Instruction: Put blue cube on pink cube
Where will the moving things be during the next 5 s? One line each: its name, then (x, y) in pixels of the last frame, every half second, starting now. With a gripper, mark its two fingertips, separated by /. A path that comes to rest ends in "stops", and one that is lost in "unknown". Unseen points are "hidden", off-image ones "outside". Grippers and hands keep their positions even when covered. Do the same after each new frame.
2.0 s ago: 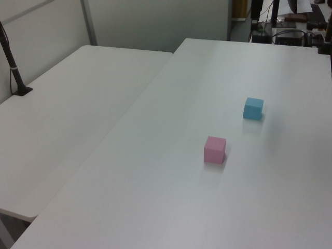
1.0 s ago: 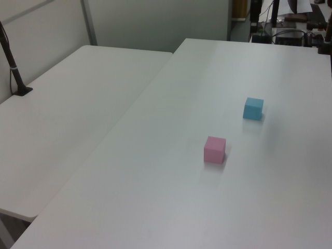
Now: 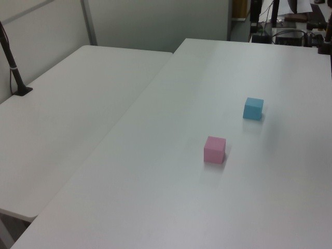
gripper: (256, 24)/(254, 33) (258, 25)/(257, 34) (261, 25)/(259, 34) (261, 24)/(259, 33) (263, 22)/(261, 31) (269, 27)/(268, 36) (271, 48)/(270, 57) (269, 67)/(268, 78) (262, 85)/(260, 96) (261, 96)/(259, 108) (255, 109)/(252, 118)

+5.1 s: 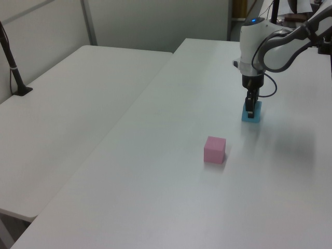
blue cube: (252, 112) (252, 88) (250, 60) (248, 48) (242, 57) (231, 79) (220, 107) (218, 124) (217, 131) (218, 135) (218, 137)
gripper: (255, 108)/(252, 117) (255, 89)/(252, 97) (254, 55)/(250, 62) (252, 47)/(249, 54) (245, 55)/(243, 62) (233, 77)/(229, 85) (223, 105)/(218, 113) (222, 121)/(217, 131) (222, 127)/(216, 137) (223, 127)/(216, 143) (226, 110)/(216, 126)

